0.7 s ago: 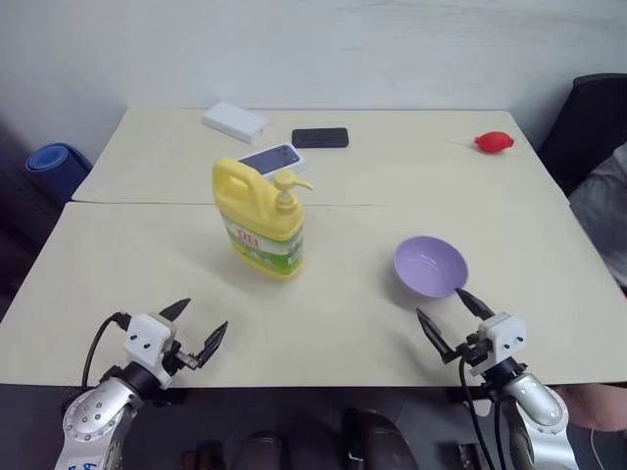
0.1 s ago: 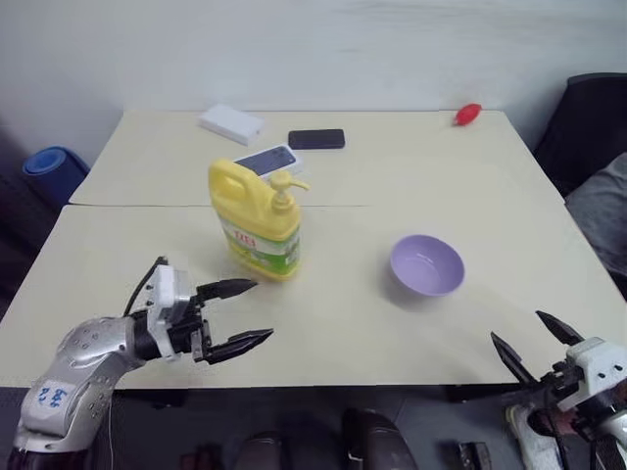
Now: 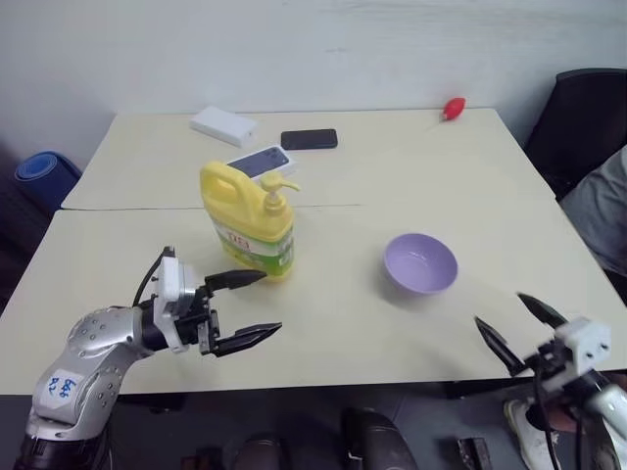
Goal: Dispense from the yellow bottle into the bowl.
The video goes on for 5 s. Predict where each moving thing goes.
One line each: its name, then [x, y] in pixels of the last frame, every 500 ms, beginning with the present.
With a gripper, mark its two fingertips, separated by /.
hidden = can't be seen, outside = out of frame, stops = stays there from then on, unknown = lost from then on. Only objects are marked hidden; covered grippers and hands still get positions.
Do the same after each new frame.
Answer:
purple bowl: [429, 266] [428, 265] [427, 263] [402, 236] [359, 208] [346, 207] [345, 206] [346, 204] [349, 205] [400, 225] [438, 247]
left gripper: [266, 274]/[282, 324] [263, 257]/[280, 304] [260, 240]/[277, 283] [253, 174]/[266, 203] [280, 136]/[287, 145] [303, 149]/[308, 154] [305, 152]/[310, 158] [308, 156]/[313, 161] [311, 158]/[316, 163] [263, 138]/[267, 143] [217, 212]/[221, 217]
right gripper: [474, 316]/[517, 293] [443, 301]/[474, 284] [412, 285]/[431, 275] [376, 261]/[385, 252] [342, 244]/[348, 233] [330, 243]/[335, 231] [329, 242]/[334, 230] [329, 239]/[335, 228] [331, 239]/[337, 228] [376, 254]/[384, 245] [410, 270]/[419, 263]

